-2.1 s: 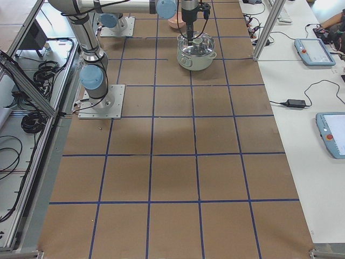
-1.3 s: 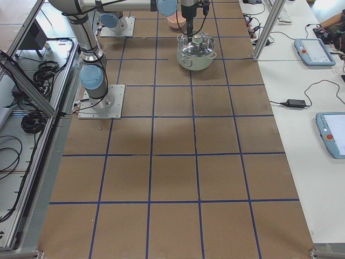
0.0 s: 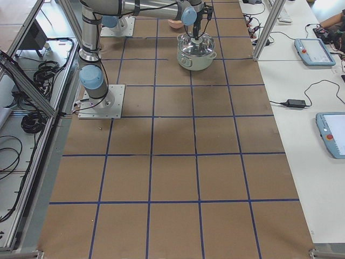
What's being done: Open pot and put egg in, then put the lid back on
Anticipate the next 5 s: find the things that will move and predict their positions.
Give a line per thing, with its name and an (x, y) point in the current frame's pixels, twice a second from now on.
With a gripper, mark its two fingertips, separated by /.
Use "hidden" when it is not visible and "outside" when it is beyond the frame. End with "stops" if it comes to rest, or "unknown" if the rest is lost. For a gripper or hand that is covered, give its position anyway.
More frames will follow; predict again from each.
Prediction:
glass pot lid: (197, 44) (197, 43) (194, 42) (191, 41) (187, 42) (182, 49) stops
robot's left gripper: outside outside outside outside outside (178, 7)/(178, 13) (177, 17)/(176, 22) (175, 18)/(175, 24) stops
robot's right gripper: (199, 30)/(197, 40) (198, 33)/(196, 40) (196, 31)/(196, 36) (193, 24)/(193, 30) (188, 34)/(187, 40) (183, 39)/(182, 45) stops

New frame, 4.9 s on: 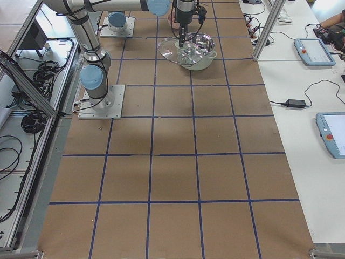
robot's left gripper: (174, 19)/(174, 25) (174, 21)/(174, 25) (174, 22)/(174, 25) (174, 22)/(174, 25) (174, 22)/(174, 25) (174, 22)/(174, 25) (176, 16)/(176, 19) (178, 10)/(178, 13) (189, 16)/(189, 20) (193, 38)/(193, 42) (193, 39)/(192, 44)

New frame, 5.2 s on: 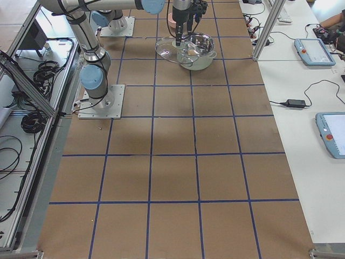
glass pot lid: (177, 50) (179, 48) (182, 45) (192, 36) (194, 34) (195, 35) (196, 39) (196, 41) stops
robot's left gripper: (190, 30)/(190, 36) (179, 1)/(178, 8) outside outside stops
robot's right gripper: (179, 39)/(178, 45) (179, 39)/(178, 45) (186, 35)/(185, 41) (193, 26)/(192, 31) (195, 24)/(194, 30) (196, 27)/(195, 32) (196, 30)/(195, 35) (196, 32)/(195, 37) stops

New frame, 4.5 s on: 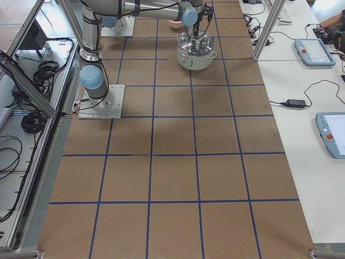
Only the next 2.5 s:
robot's right gripper: (197, 33)/(196, 39) (196, 34)/(196, 40) (197, 33)/(196, 39) (196, 34)/(196, 39) (199, 30)/(197, 39) (200, 27)/(198, 37)

